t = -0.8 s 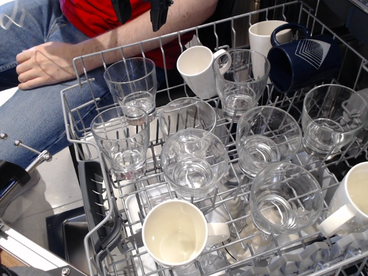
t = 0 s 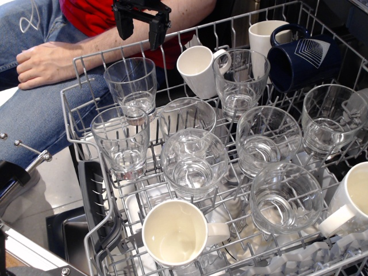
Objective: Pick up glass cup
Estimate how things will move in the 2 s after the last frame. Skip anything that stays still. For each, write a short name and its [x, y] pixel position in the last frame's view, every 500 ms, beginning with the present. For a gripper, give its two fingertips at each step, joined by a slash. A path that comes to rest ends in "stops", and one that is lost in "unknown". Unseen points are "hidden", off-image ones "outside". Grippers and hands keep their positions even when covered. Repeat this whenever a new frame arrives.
black robot gripper: [125, 40]/[153, 50] [129, 58]/[155, 69] [132, 73]/[156, 84] [137, 83]/[153, 91] [143, 87]/[150, 91]

